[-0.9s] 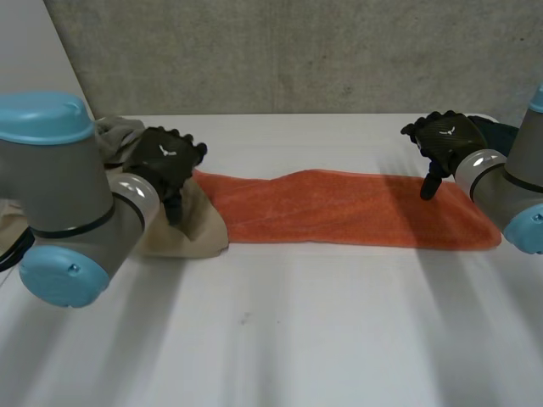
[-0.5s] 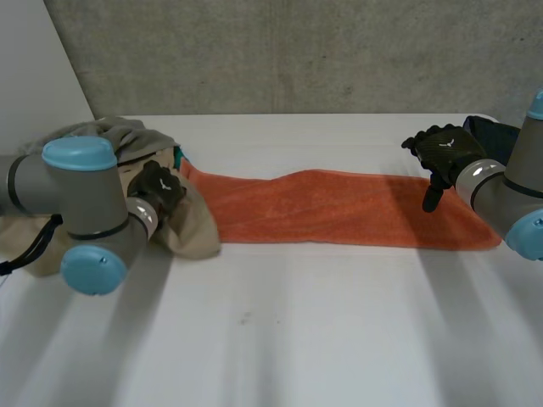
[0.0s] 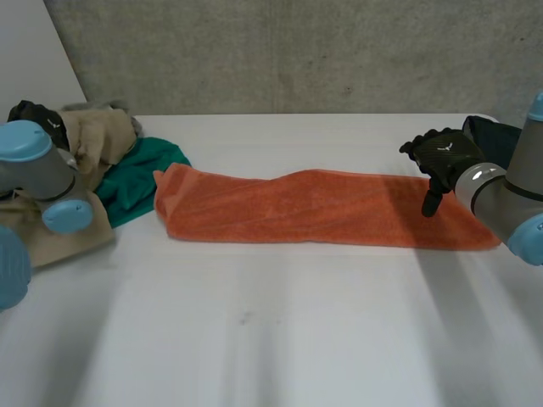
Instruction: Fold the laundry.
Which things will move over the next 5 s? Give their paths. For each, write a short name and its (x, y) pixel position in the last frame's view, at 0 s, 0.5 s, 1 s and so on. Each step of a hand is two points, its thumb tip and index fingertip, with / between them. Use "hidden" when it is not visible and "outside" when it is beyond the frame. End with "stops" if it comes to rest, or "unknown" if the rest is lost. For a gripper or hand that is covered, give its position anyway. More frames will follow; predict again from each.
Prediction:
orange towel: (324, 209) (324, 209) (324, 209) (325, 209) (325, 209) (325, 209) (325, 209) (378, 220) (355, 220) (332, 219) (331, 221)
beige garment: (58, 192) (87, 208) (72, 208) (73, 210) stops
gray towel: (51, 137) (59, 144) stops
left robot hand: (66, 161)/(61, 121) (119, 196)/(150, 120) (146, 203)/(154, 163) (148, 202)/(164, 151) (151, 201)/(174, 138) (154, 203)/(174, 132) (165, 206)/(185, 133) (160, 202)/(180, 129) (158, 197)/(178, 119) (183, 205)/(206, 129) (201, 210)/(223, 131)
right robot hand: (427, 214)/(401, 150) (449, 220)/(424, 153) (461, 269)/(427, 204) (482, 257)/(459, 220) (504, 246)/(491, 236) (533, 254)/(528, 205) (487, 242)/(479, 229) outside (379, 180)/(345, 145) (296, 215)/(265, 178) (310, 219)/(294, 192)

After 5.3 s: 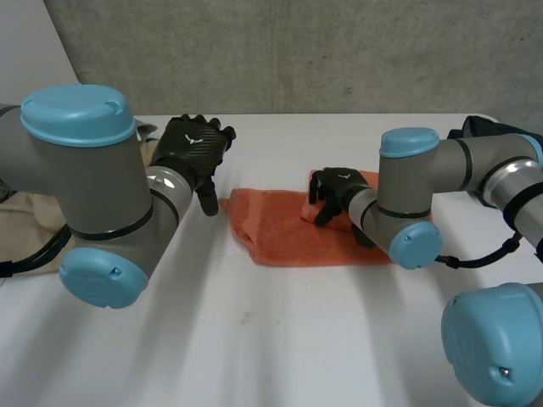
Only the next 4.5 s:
orange towel: (331, 222) (322, 224) (322, 224) (323, 225) (324, 225) (321, 226) (316, 227) (317, 232) (315, 235) (305, 242)
left robot hand: (211, 213)/(232, 133) (196, 202)/(215, 122) (202, 204)/(222, 125) (213, 210)/(234, 132) (224, 215)/(246, 139) (254, 222)/(274, 159) (288, 229)/(306, 182) (290, 254)/(310, 213) (278, 256)/(304, 198) (276, 271)/(297, 222)
right robot hand: (319, 222)/(311, 200) (262, 248)/(242, 208) (272, 240)/(250, 202) (300, 223)/(277, 194) (327, 207)/(304, 185) (345, 216)/(325, 179) (360, 231)/(345, 174) (342, 244)/(320, 182) (345, 246)/(317, 184) (347, 231)/(322, 169)

